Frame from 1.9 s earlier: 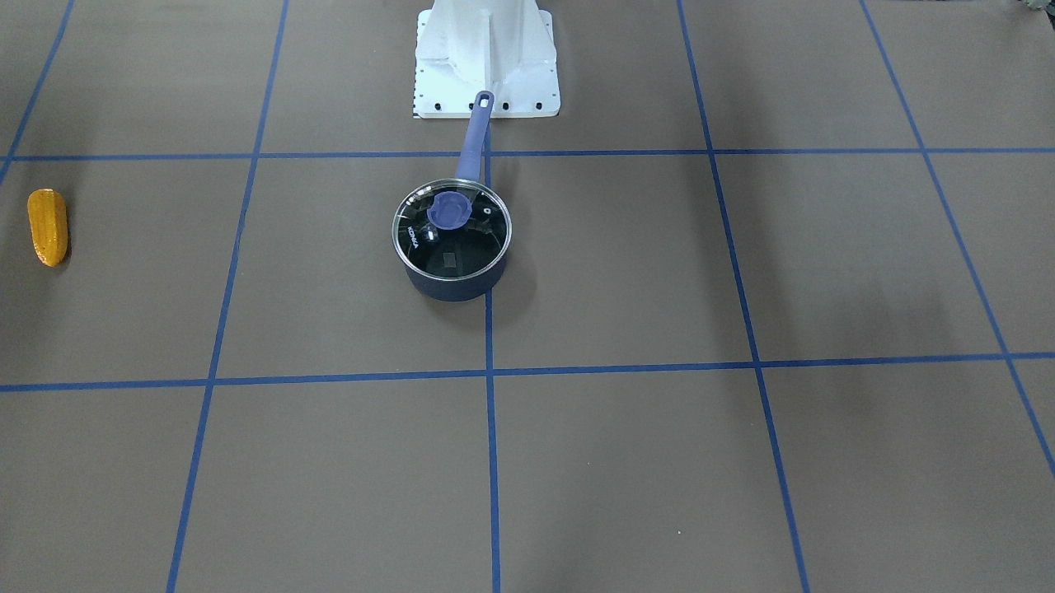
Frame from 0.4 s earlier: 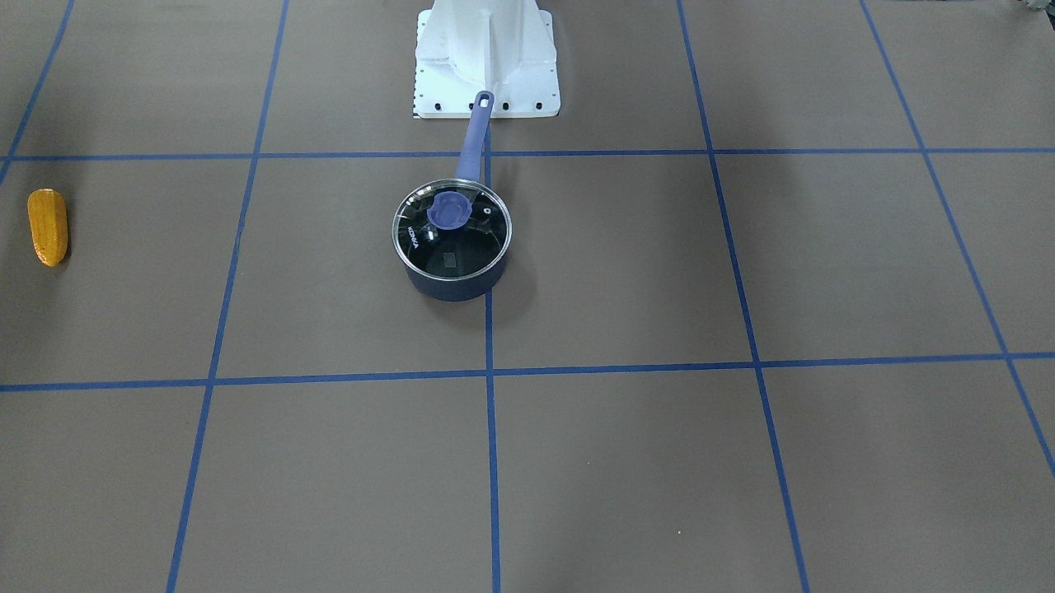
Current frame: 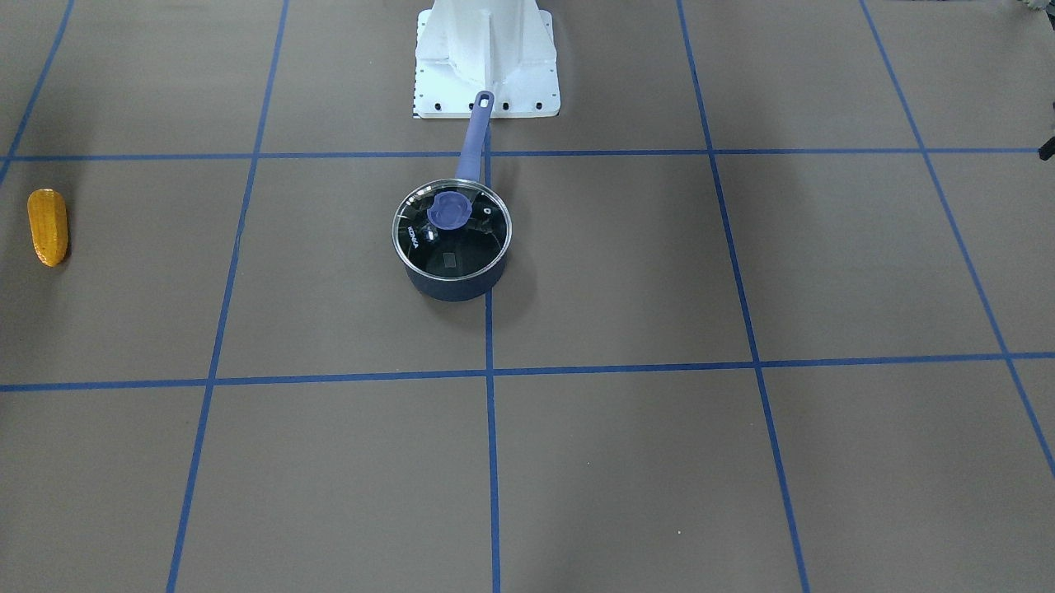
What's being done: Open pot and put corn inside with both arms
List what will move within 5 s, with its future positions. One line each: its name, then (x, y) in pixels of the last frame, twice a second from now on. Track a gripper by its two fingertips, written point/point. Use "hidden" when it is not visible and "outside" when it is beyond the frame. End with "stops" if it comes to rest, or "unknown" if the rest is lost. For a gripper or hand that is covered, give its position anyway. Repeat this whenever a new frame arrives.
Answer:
glass lid with blue knob: (452, 227) (452, 227) (452, 227) (452, 227) (452, 227) (452, 227) (452, 227) (451, 228) (448, 229) (518, 238) (619, 251)
robot's left gripper: outside/(1048, 157) (981, 227)/(912, 197) (783, 246)/(718, 221) (617, 223)/(553, 201) (516, 222)/(453, 205) (489, 214)/(428, 200) (483, 215)/(425, 201) (476, 221)/(422, 208) (466, 221)/(428, 212) (468, 215)/(428, 204) (570, 233)/(531, 217)

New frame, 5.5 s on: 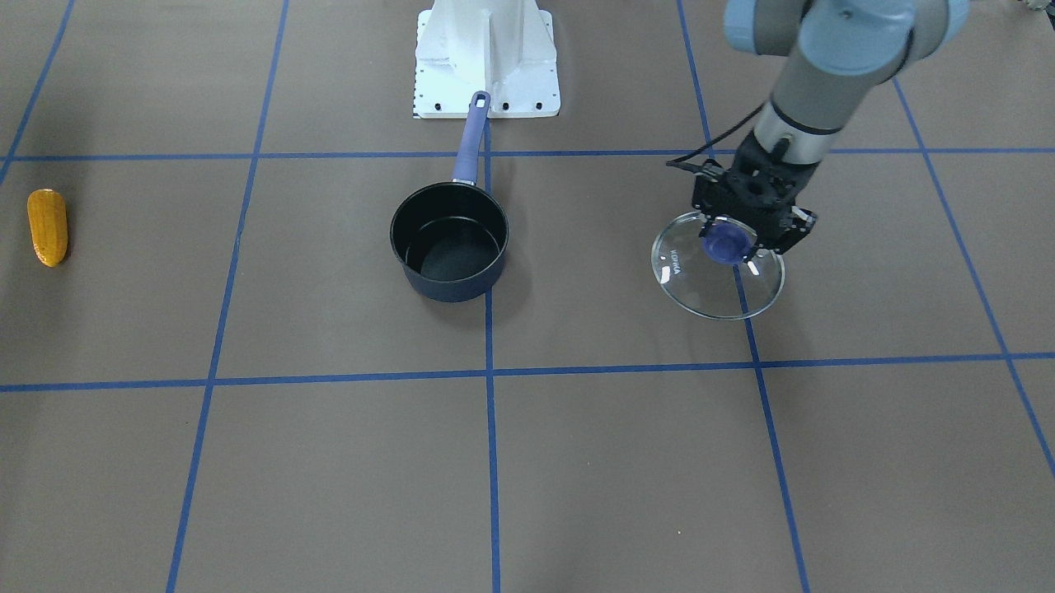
glass lid with blue knob: (717, 264) (834, 236) (854, 229) (866, 223) (870, 223) (867, 227) stops
robot's left gripper: (744, 259)/(706, 237) (867, 235)/(833, 212) (892, 211)/(859, 190) (901, 218)/(869, 198) (901, 223)/(870, 204) (914, 228)/(865, 198) (980, 230)/(922, 207) outside/(1038, 192) outside stops
robot's right gripper: outside outside outside outside outside outside outside outside outside (46, 238)/outside (71, 244)/(12, 253)

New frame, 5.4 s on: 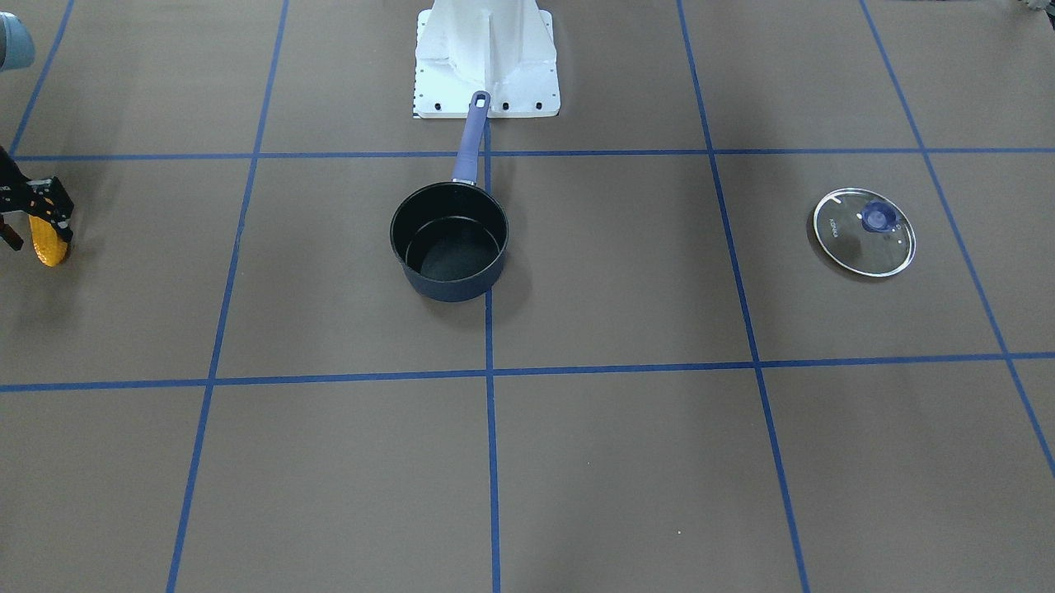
yellow corn cob: (48, 227) (88, 248) (154, 269) (348, 274) (455, 236) (463, 239) (469, 242) stops
robot's right gripper: (75, 246)/(37, 253) (99, 251)/(74, 257) (203, 302)/(177, 308) (386, 288)/(360, 293) (469, 249)/(440, 255) (468, 248)/(408, 257) (317, 314)/(243, 324) (66, 353)/outside outside outside outside

